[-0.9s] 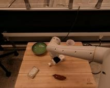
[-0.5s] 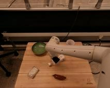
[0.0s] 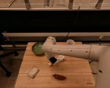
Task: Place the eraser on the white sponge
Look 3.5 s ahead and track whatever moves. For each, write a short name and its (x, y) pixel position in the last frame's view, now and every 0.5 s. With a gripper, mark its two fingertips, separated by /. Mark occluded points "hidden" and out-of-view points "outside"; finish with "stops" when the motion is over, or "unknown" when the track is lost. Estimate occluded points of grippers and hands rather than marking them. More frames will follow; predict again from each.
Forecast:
black eraser: (53, 60) (50, 62) (47, 64) (42, 67) (38, 69) (36, 71) (34, 71) (33, 72)
robot's right gripper: (52, 59)/(50, 60) (48, 61)/(48, 62) (45, 64)/(45, 64) (39, 67)/(38, 68) (36, 69)/(35, 71) (36, 68)/(31, 76) (35, 66)/(28, 78) (36, 64)/(28, 77)

